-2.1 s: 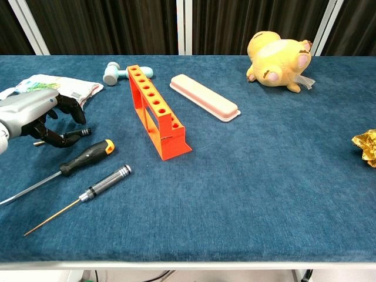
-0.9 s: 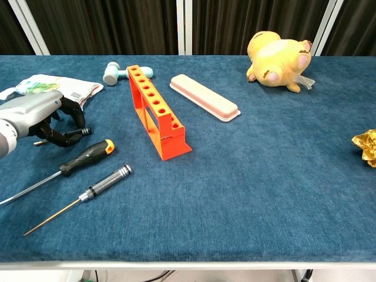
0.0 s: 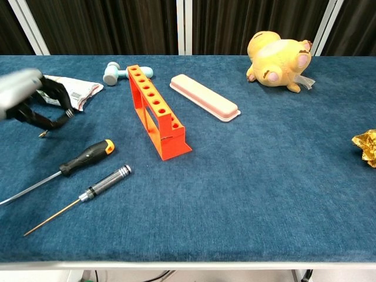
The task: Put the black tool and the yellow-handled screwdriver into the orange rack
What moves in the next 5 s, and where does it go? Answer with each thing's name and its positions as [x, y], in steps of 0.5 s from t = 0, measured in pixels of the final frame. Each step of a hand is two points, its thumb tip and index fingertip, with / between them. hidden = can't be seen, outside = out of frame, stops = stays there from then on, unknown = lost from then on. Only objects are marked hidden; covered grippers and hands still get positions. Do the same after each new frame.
small black tool: [58, 123] [36, 44] [78, 15] [123, 34] [130, 43] [134, 48] [135, 63] [137, 72] stops
five-fingered robot hand: [62, 123]/[70, 110] [26, 35]/[25, 19] [69, 0]/[72, 0] [120, 19]/[119, 7] [128, 31]/[127, 17] [132, 36]/[131, 23] [131, 48]/[131, 35] [119, 50]/[123, 31] [90, 92]/[96, 73] [84, 143]/[87, 131] [95, 155]/[96, 142]

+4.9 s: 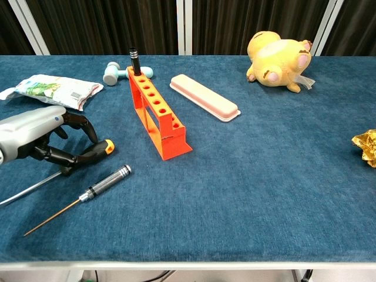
black and yellow screwdriver: [67, 169] [68, 168] [65, 166] [61, 153] [53, 118] [46, 70] [48, 32] [95, 4] [148, 0] [147, 13] [143, 25]
five-fingered robot hand: [94, 155]/[96, 142] [99, 155]/[98, 143] [98, 158]/[97, 144] [93, 153]/[97, 138] [69, 114]/[73, 92] [39, 51]/[36, 29] [32, 0]/[29, 0] outside outside outside [138, 0]/[135, 0]

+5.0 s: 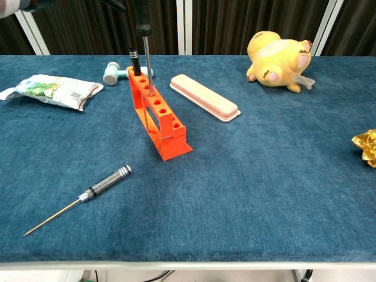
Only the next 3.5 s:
black and yellow screwdriver: [143, 25] [143, 32] [149, 61] [153, 81] [155, 92] stops
five-fingered robot hand: [138, 0]/[135, 0] [139, 4]/[136, 1] [148, 27]/[142, 9] [154, 53]/[146, 32] [158, 66]/[149, 44] [154, 65]/[151, 43] [144, 58]/[151, 37] outside

